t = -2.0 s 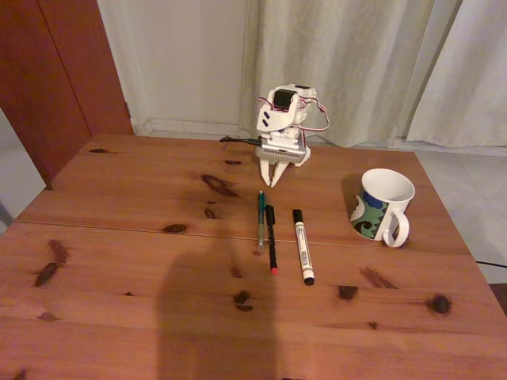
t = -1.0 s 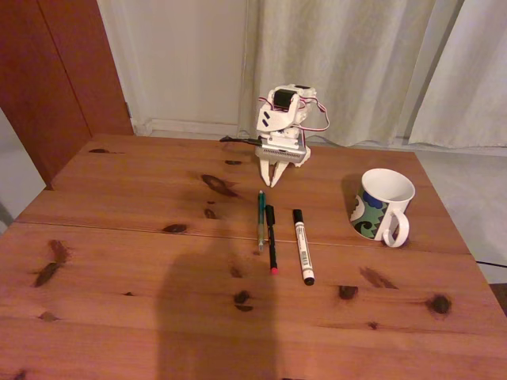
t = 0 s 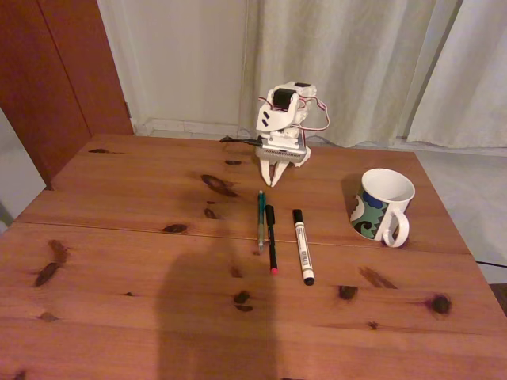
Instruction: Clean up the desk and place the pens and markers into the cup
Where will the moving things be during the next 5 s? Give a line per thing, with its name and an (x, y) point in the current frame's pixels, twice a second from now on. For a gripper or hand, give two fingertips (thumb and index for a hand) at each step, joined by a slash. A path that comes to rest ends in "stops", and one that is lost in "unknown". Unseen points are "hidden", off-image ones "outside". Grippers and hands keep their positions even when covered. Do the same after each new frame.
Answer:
black pen with red end: (272, 239) (272, 239) (272, 239) (272, 239) (272, 239) (272, 239) (272, 239) (272, 239) (274, 239) (283, 209) (328, 185)
gripper: (269, 184)/(269, 184) (273, 178)/(273, 178) (275, 216)/(275, 216) (276, 225)/(275, 225) (277, 224)/(271, 223) (277, 231)/(271, 230) (277, 233)/(270, 233) (276, 236)/(270, 236) (276, 236)/(274, 236) (285, 211)/(282, 210) (341, 189)/(338, 190)

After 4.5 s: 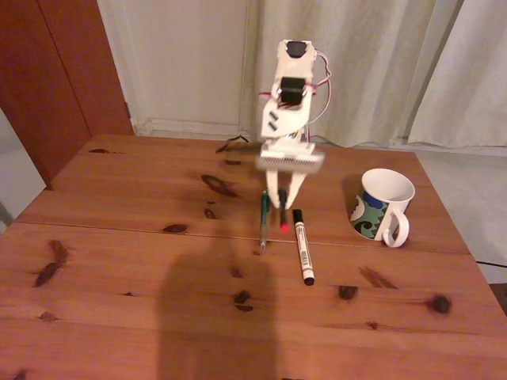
black pen with red end: (283, 209) (328, 185) (373, 161) (393, 157) (397, 164) (401, 174) (404, 187) (406, 195) stops
gripper: (285, 211)/(282, 210) (341, 189)/(338, 190) (386, 162)/(383, 163) (400, 154)/(398, 155) (404, 167)/(401, 169) (402, 173)/(400, 174) (396, 177)/(383, 182) (355, 203)/(340, 206) (314, 231)/(302, 231) (309, 227)/(297, 227) (307, 238)/(296, 239)

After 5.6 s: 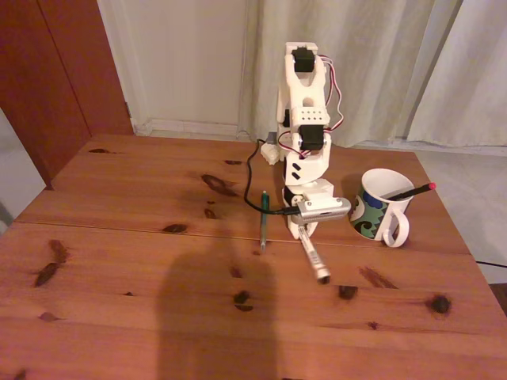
white marker with black cap: (310, 247) (311, 244) (357, 184) (387, 177) (385, 178) (383, 179) (390, 192) (407, 267) (450, 347) (494, 368) hidden
gripper: (307, 239)/(301, 240) (309, 237)/(305, 237) (358, 191)/(352, 193) (391, 185)/(385, 187) (397, 174)/(392, 177) (387, 185)/(382, 188) (386, 186)/(379, 189) (387, 186)/(378, 190) (377, 189)/(369, 192) (357, 193)/(348, 195) (297, 225)/(289, 225)

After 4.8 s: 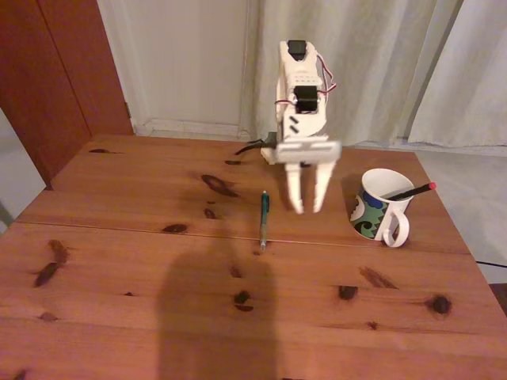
translucent green pen: (264, 221) (264, 221) (264, 221) (264, 221) (265, 221) (266, 220) (267, 219) (269, 220) (272, 220) (274, 220) (311, 202)
gripper: (318, 212)/(309, 213) (288, 243)/(280, 242) (280, 232)/(272, 231) (278, 223)/(270, 222) (264, 221)/(257, 220) (264, 221)/(257, 221) (274, 220)/(267, 219) (274, 220)/(266, 219) (274, 218)/(267, 218) (274, 218)/(271, 218) (284, 215)/(282, 214)

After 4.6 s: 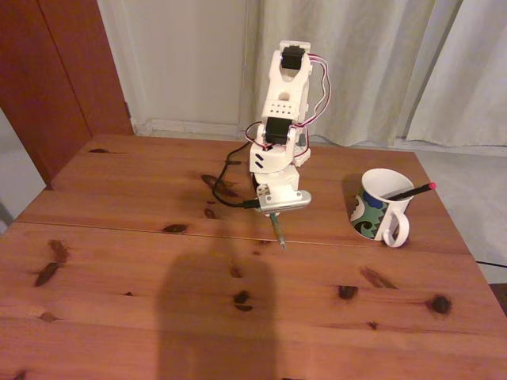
translucent green pen: (274, 220) (320, 198) (366, 176) (395, 157) (394, 163) (385, 181) (393, 176) (396, 187) (399, 197) stops
gripper: (274, 218)/(271, 218) (298, 216)/(295, 215) (373, 201)/(369, 202) (403, 167)/(399, 169) (399, 172)/(396, 173) (386, 188)/(383, 190) (395, 184)/(392, 185) (392, 182)/(389, 184) (393, 183)/(383, 187) (360, 188)/(360, 188) (326, 170)/(326, 170)

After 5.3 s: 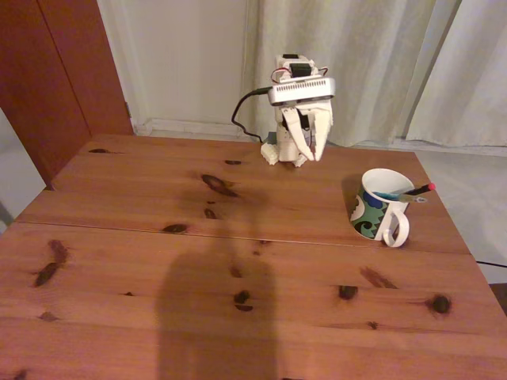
white marker with black cap: hidden hidden hidden hidden hidden hidden (282, 245) (253, 230) (217, 217) (193, 213) (196, 214)
human hand: outside outside outside outside outside outside (272, 278)/(276, 256) (295, 271)/(277, 254) (336, 307)/(311, 296) (307, 318)/(292, 313) outside
gripper: (317, 161)/(317, 161) (301, 165)/(301, 165) (296, 183)/(296, 183) (295, 181)/(295, 181) (295, 181)/(295, 181) (295, 181)/(295, 181) (296, 181)/(295, 181) (303, 181)/(303, 181) stops

